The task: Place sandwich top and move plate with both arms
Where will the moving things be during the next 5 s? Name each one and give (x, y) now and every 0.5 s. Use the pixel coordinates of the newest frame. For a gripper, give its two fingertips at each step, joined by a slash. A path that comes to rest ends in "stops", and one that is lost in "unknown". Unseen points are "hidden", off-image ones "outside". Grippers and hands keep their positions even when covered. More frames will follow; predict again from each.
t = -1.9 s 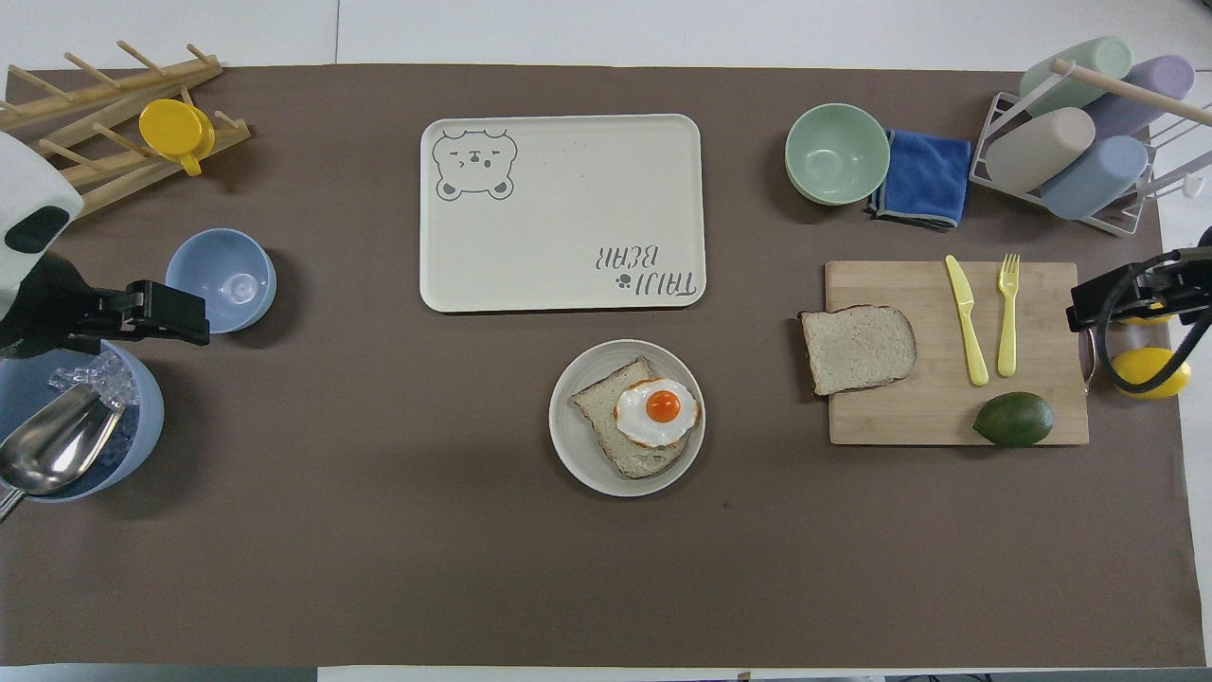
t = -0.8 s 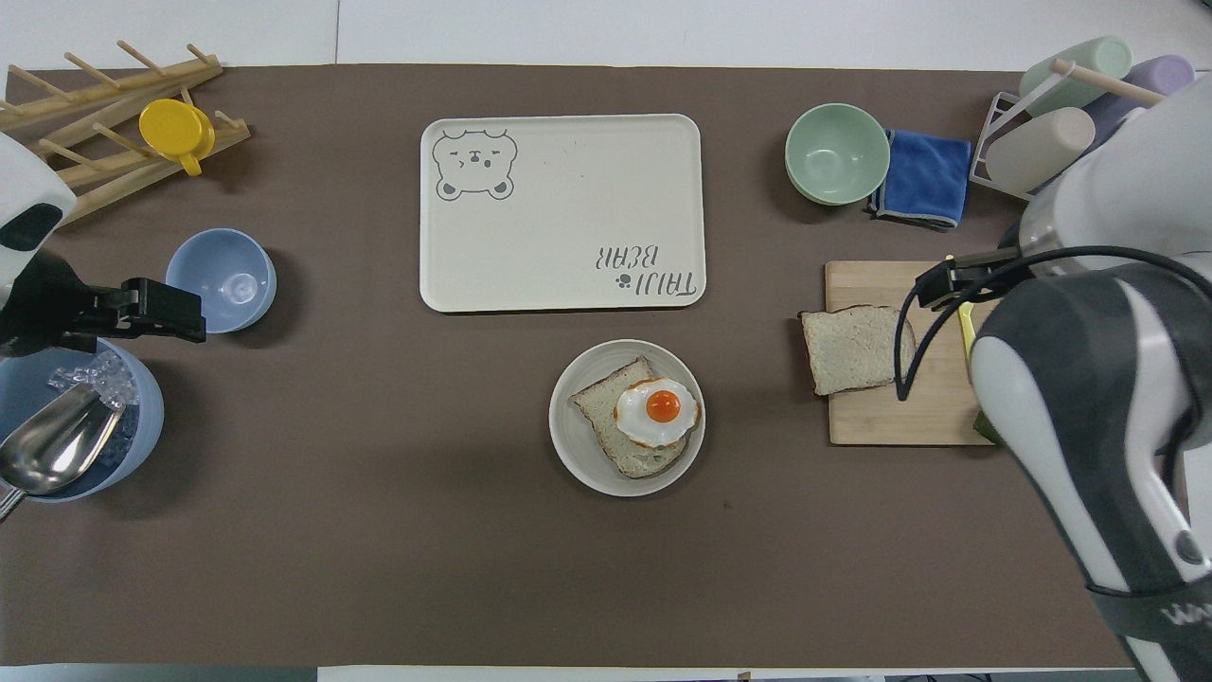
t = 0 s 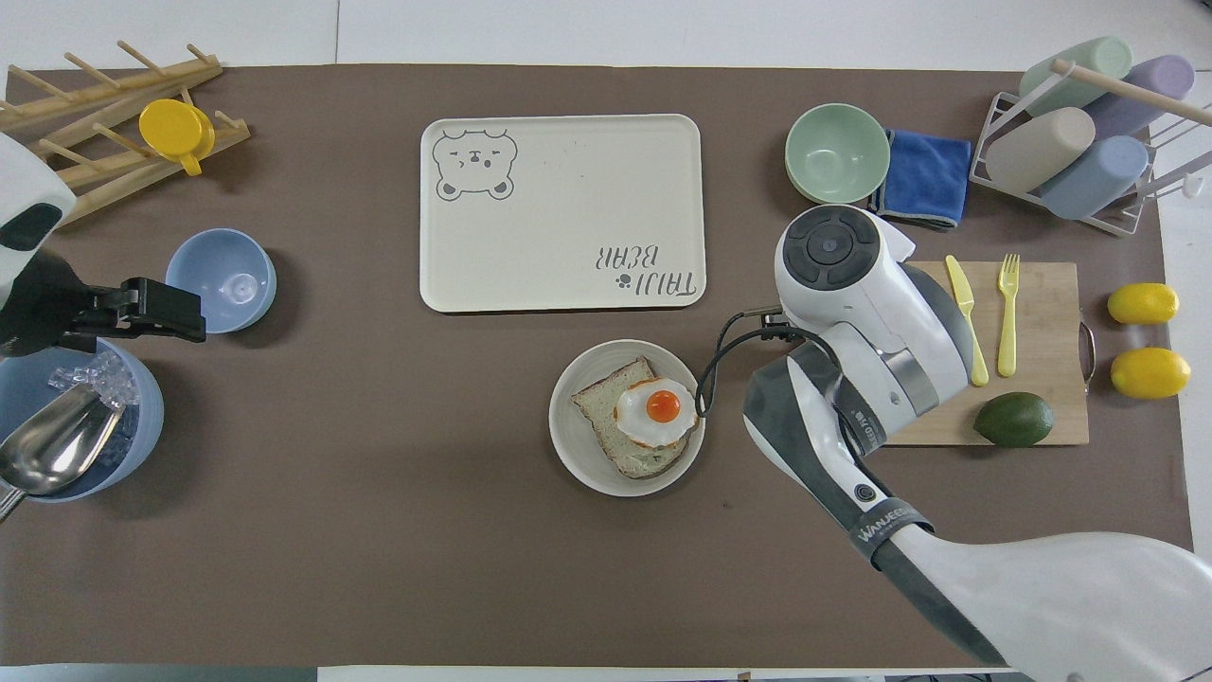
plain bread slice: hidden hidden (858, 349) (858, 349) hidden hidden hidden hidden (676, 407) (671, 415) (650, 421)
robot's right gripper: (861, 324)/(789, 330) (850, 344)/(780, 352) (859, 339)/(791, 352) (847, 343)/(817, 350) (818, 348)/(807, 351) (672, 390)/(672, 390) (614, 412)/(614, 412) (639, 396)/(639, 396) (717, 405)/(717, 405) (710, 415)/(710, 415) (669, 410)/(656, 414)

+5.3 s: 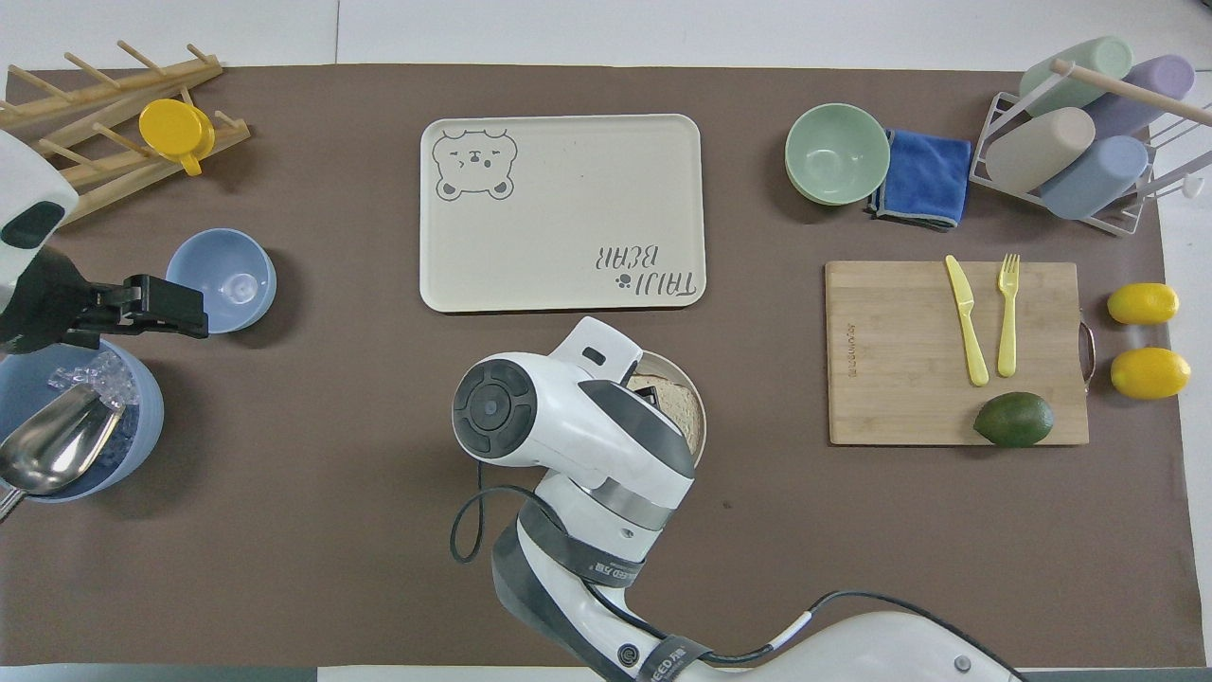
robot's left gripper: (196, 323)/(92, 335) (196, 323)/(92, 335) (227, 320)/(131, 334) (388, 325)/(307, 340) (505, 343)/(436, 359) (546, 390)/(480, 400) (564, 411)/(504, 417) (565, 414)/(515, 419) (566, 417)/(538, 420) (561, 416)/(552, 417) (560, 415)/(552, 416)
robot's right gripper: (639, 405)/(596, 415) (624, 370)/(549, 376) (769, 291)/(686, 286) (959, 296)/(865, 282) (1073, 308)/(972, 301) (1094, 328)/(989, 323) (1123, 335)/(1020, 330) (1137, 350)/(1032, 343) (1152, 338)/(1047, 329) stops

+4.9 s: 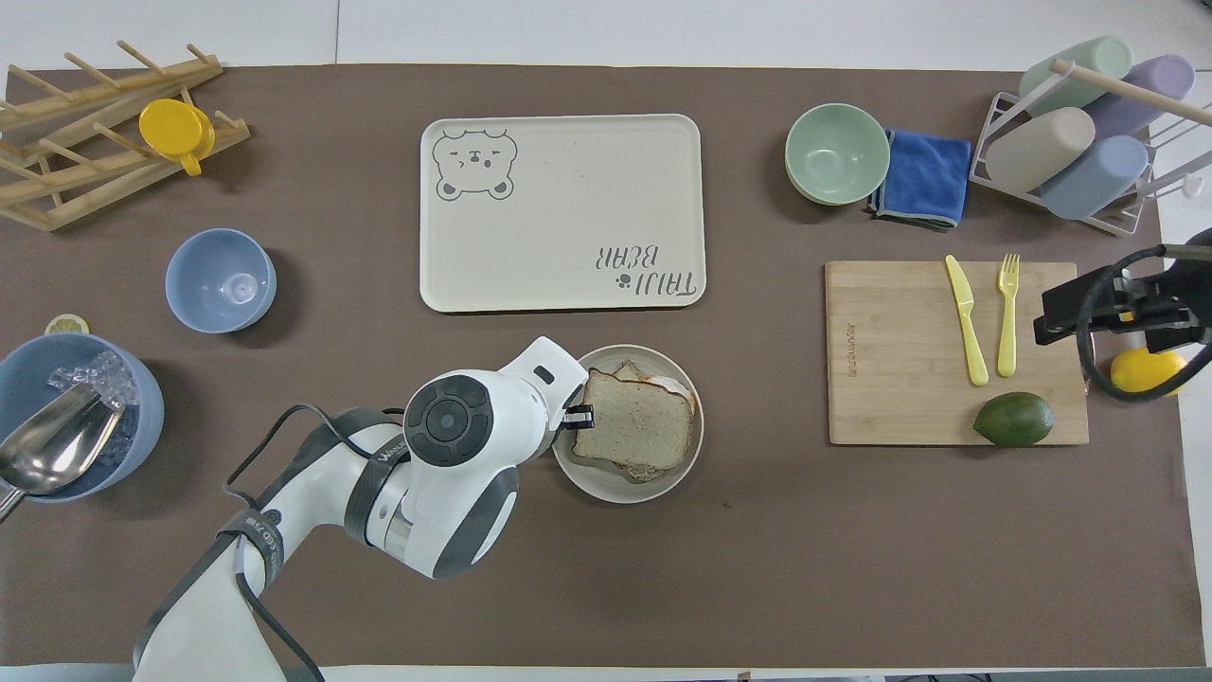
plain bread slice: (631, 421) (628, 404) (614, 369) (603, 311) (596, 256) (593, 206) (571, 202) (561, 204) stops
round white plate: (627, 422) (620, 410) (603, 377) (594, 322) (589, 265) (587, 216) (567, 211) (555, 212) stops
egg-topped bread slice: (629, 422) (622, 410) (607, 377) (596, 322) (591, 265) (587, 214) (567, 209) stops
robot's left gripper: (560, 415)/(552, 416) (550, 403)/(546, 403) (525, 365)/(521, 366) (511, 323)/(507, 325) (515, 278)/(512, 280) (516, 232)/(512, 234) (485, 219)/(482, 221) (488, 226)/(484, 227) (487, 216)/(449, 230) (418, 204)/(354, 219) (305, 215)/(223, 226)
robot's right gripper: (1148, 339)/(1043, 331) (1140, 338)/(1035, 332) (1147, 337)/(1043, 332) (1148, 337)/(1044, 333) (1154, 336)/(1050, 332) (1159, 336)/(1054, 332) (1161, 336)/(1057, 332) (1165, 330)/(1060, 326) stops

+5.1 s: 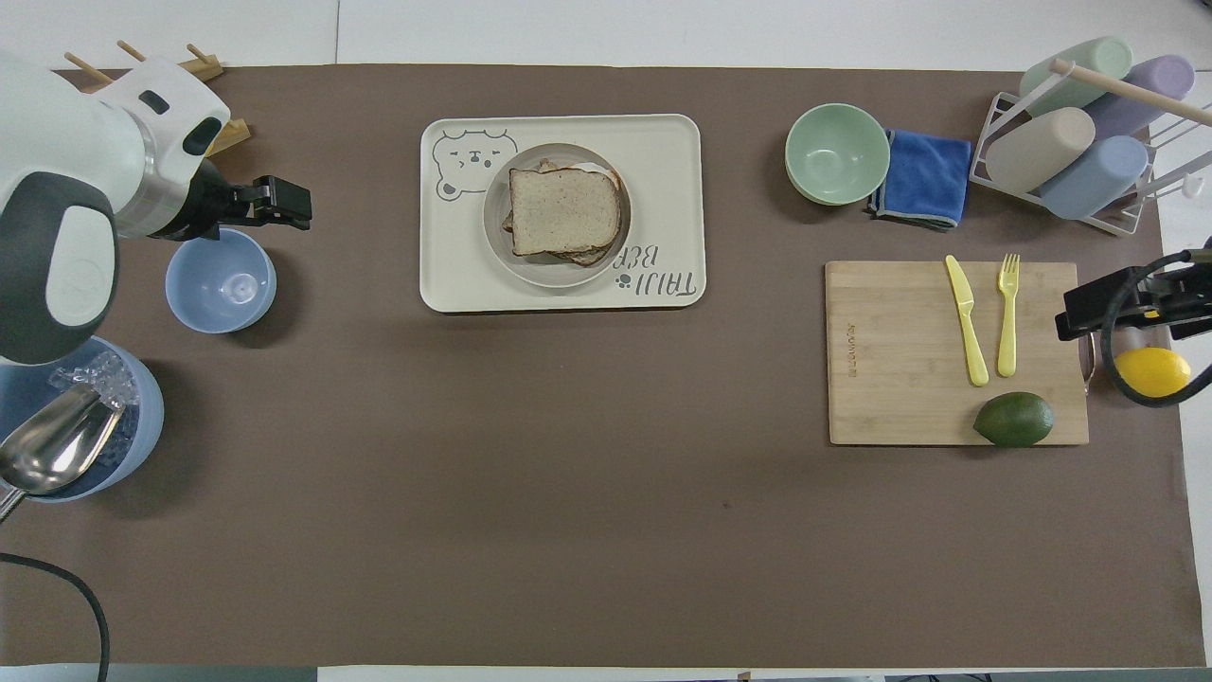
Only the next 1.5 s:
robot's left gripper: (294, 215)/(208, 225) (194, 269)/(93, 284) (181, 334)/(77, 344) (207, 364)/(101, 367)

